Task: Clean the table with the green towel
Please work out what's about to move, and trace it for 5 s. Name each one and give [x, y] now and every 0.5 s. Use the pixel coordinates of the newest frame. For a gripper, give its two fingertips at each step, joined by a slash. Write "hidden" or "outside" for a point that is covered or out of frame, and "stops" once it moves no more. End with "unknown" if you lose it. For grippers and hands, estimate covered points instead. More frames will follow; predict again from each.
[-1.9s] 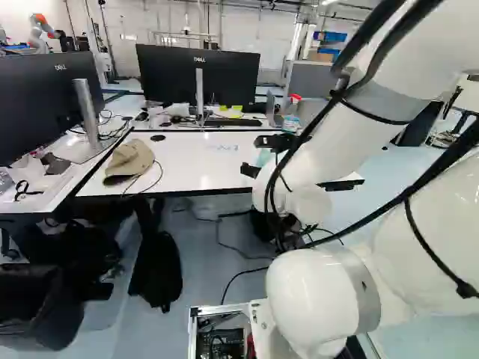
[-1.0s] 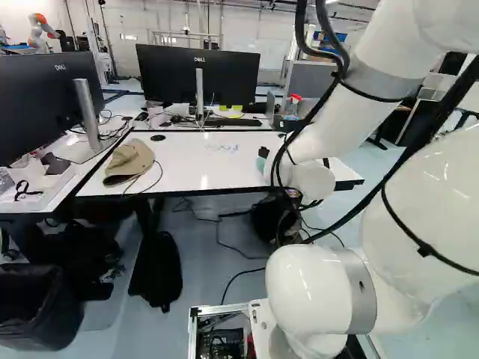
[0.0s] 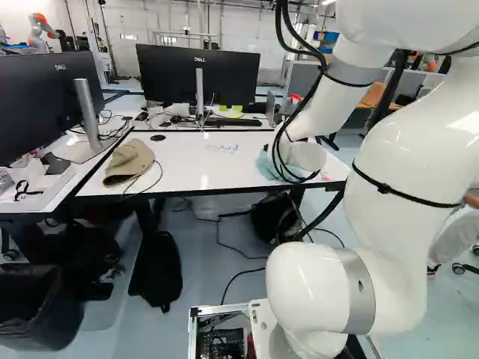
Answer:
green towel: [279, 165] [279, 165] [279, 165] [280, 165] [281, 165] [284, 162] [292, 157] [302, 156] [310, 156] [316, 155] [318, 154]
robot's right gripper: [269, 148]/[298, 151] [267, 157]/[295, 160] [266, 164]/[295, 167] [272, 165]/[288, 167] [277, 164]/[282, 164] [280, 157]/[285, 157] [288, 150]/[293, 151] [298, 150]/[303, 151] [307, 150]/[313, 151] [312, 150]/[317, 151] [313, 145]/[318, 146]

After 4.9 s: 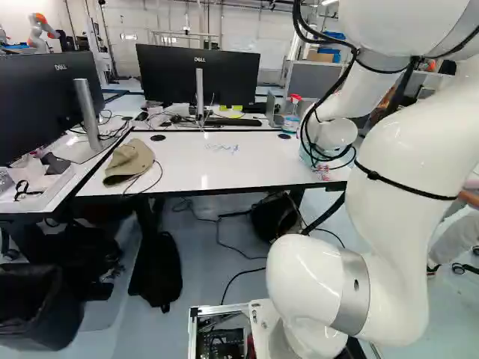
green towel: [317, 155] [319, 153] [315, 162] [313, 171] [313, 174] [315, 174] [321, 174] [326, 174] stops
robot's right gripper: [313, 146]/[318, 147] [314, 144]/[319, 146] [312, 154]/[318, 155] [311, 167]/[316, 168] [310, 171]/[316, 172] [312, 171]/[318, 172] [318, 171]/[324, 172] [324, 171]/[330, 172] stops

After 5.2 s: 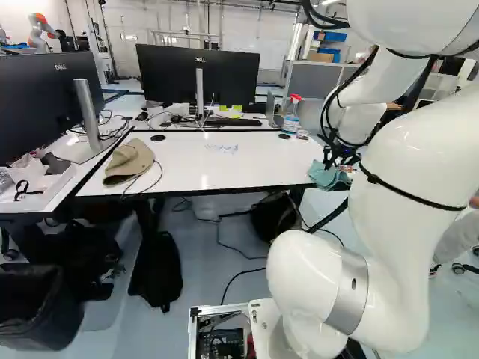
green towel: [329, 174] [328, 175] [327, 175] [327, 173] [326, 168] [320, 165] [317, 167] [323, 173] [332, 176] [335, 172] [329, 166]
robot's right gripper: [326, 172]/[332, 173] [326, 173]/[331, 175] [324, 176]/[330, 178] [324, 174]/[330, 176] [324, 169]/[329, 170] [316, 164]/[321, 165] [314, 167]/[319, 169] [319, 174]/[325, 175] [329, 177]/[335, 179] [331, 172]/[336, 174] [325, 166]/[330, 168]

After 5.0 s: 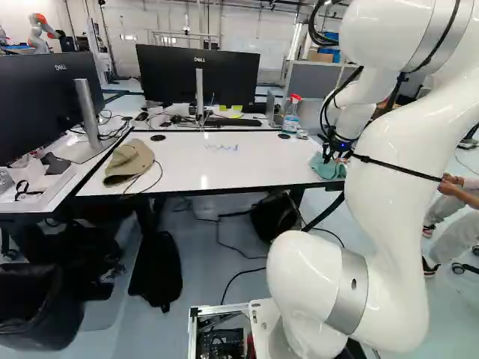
green towel: [329, 166] [319, 162] [313, 164] [309, 169] [313, 175] [323, 179] [329, 177] [321, 174] [310, 174] [299, 174] [292, 174]
robot's right gripper: [325, 166]/[330, 168] [316, 162]/[321, 163] [309, 164]/[314, 165] [306, 169]/[311, 170] [310, 175]/[316, 177] [320, 179]/[326, 181] [326, 178]/[332, 179] [319, 169]/[324, 170] [308, 169]/[313, 170] [296, 169]/[302, 170] [286, 169]/[291, 170]

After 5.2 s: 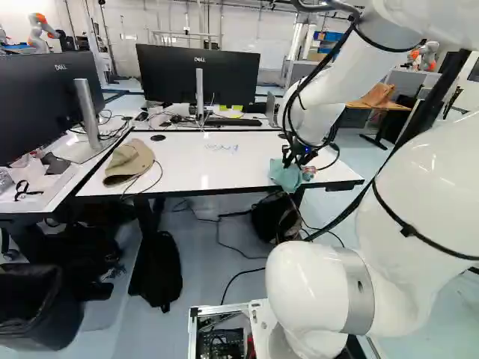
green towel: [289, 174] [288, 173] [287, 167] [280, 155] [270, 149] [259, 144] [249, 141] [239, 137] [234, 137] [234, 138] [234, 144]
robot's right gripper: [286, 169]/[291, 170] [286, 169]/[291, 170] [285, 161]/[290, 162] [278, 148]/[283, 148] [267, 143]/[273, 144] [256, 140]/[261, 140] [246, 136]/[251, 136] [236, 133]/[241, 133] [233, 132]/[237, 132] [232, 133]/[237, 133] [232, 140]/[237, 140]

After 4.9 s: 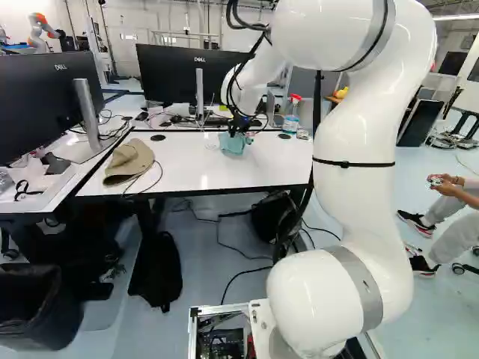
green towel: [234, 143] [234, 148] [234, 150] [234, 150] [236, 148] [237, 146] [237, 143] [228, 141] [220, 142] [214, 144] [213, 147]
robot's right gripper: [232, 139]/[237, 139] [232, 145]/[236, 145] [232, 149]/[236, 148] [232, 150]/[236, 150] [235, 150]/[239, 150] [239, 147]/[244, 146] [235, 143]/[239, 143] [227, 141]/[230, 141] [218, 141]/[222, 141] [210, 144]/[214, 144] [210, 148]/[214, 147]

